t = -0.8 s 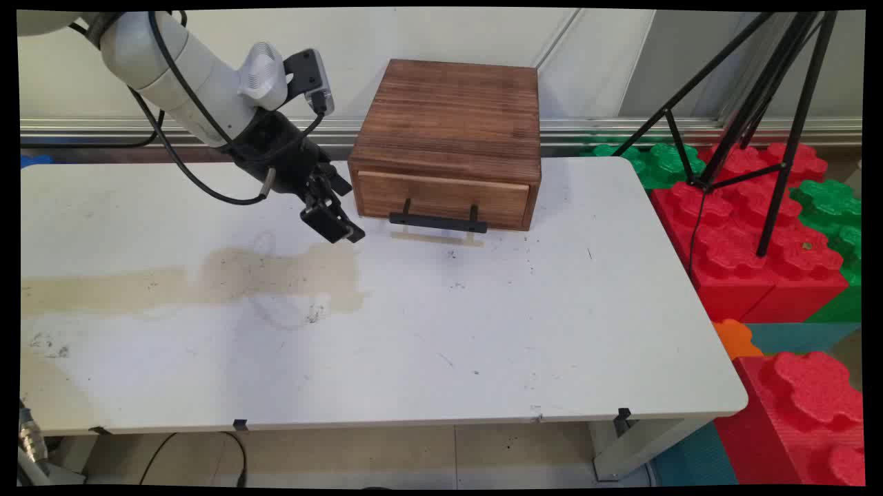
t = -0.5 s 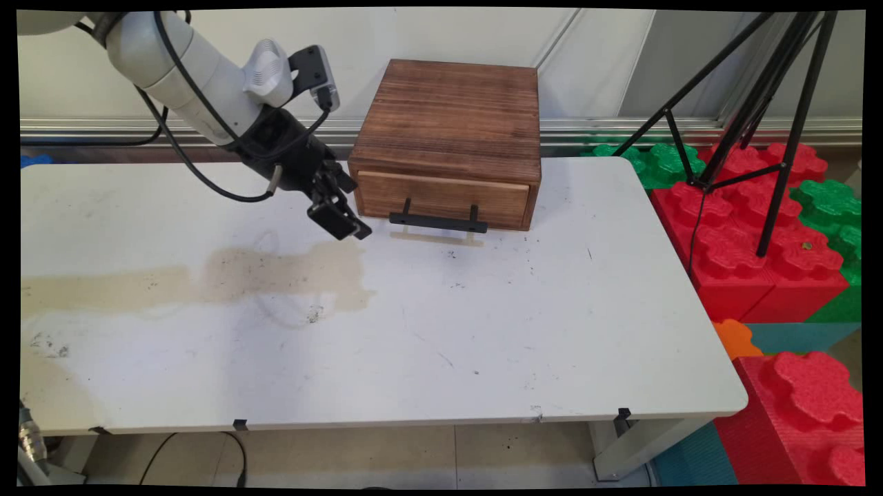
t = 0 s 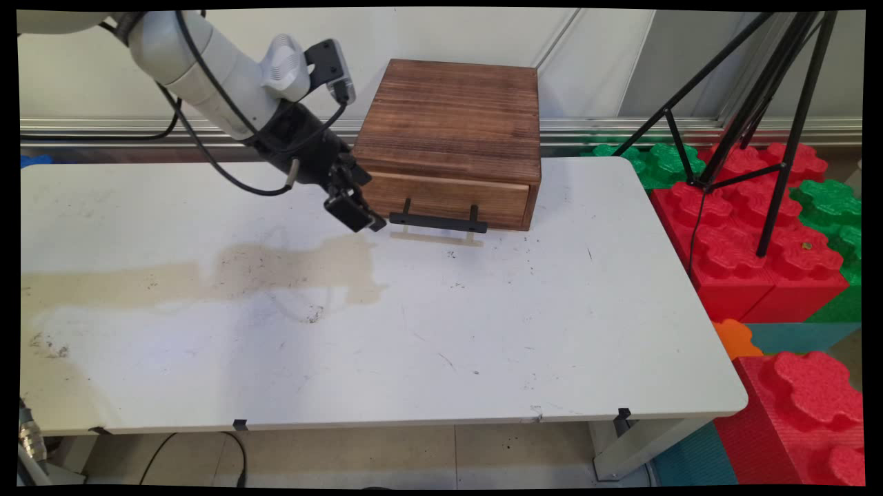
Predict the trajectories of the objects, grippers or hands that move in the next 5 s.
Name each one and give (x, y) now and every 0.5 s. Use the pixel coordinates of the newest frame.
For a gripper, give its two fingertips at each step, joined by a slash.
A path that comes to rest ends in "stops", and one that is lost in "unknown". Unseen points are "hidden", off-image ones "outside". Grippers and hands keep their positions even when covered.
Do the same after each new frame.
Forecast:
wooden drawer with black handle: (448, 160) (448, 160) (448, 160) (448, 160) (448, 160) (448, 160) (448, 161) (447, 163) (447, 168) (446, 175) (444, 185)
black robot gripper: (381, 225)/(367, 179) (395, 219)/(385, 174) (406, 227)/(397, 183) (417, 236)/(409, 192) (422, 244)/(417, 200) (424, 249)/(421, 206) (423, 255)/(423, 212) (422, 263)/(424, 219) (423, 272)/(425, 227) (424, 283)/(426, 236) (422, 297)/(425, 249)

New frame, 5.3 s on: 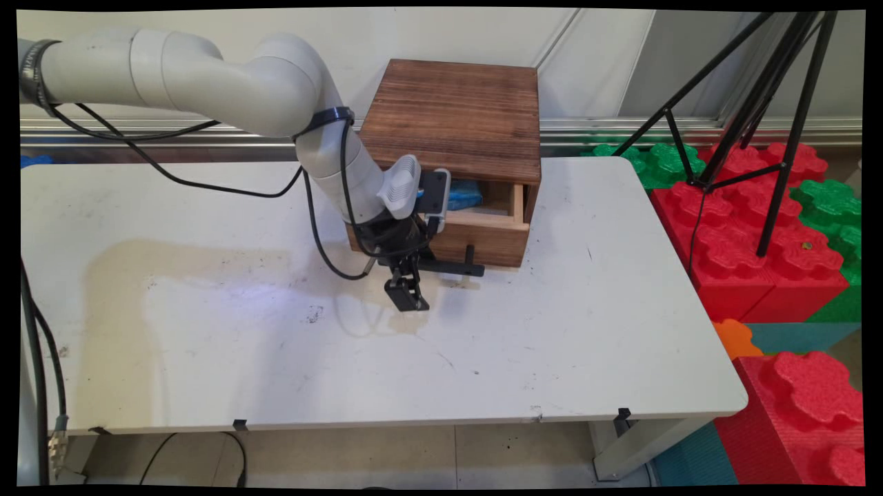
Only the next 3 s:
wooden drawer with black handle: (443, 192) (441, 204) (440, 216) (439, 228) (437, 242) (435, 251) (435, 255)
blue snack packet: (448, 197) (447, 208) (446, 220) (444, 231) (442, 244) (441, 252) (440, 256)
black robot gripper: (421, 307)/(424, 258) (419, 326)/(422, 274) (418, 344)/(421, 290) (417, 362)/(419, 306) (417, 384)/(417, 324) (416, 400)/(417, 337) (415, 405)/(417, 342)

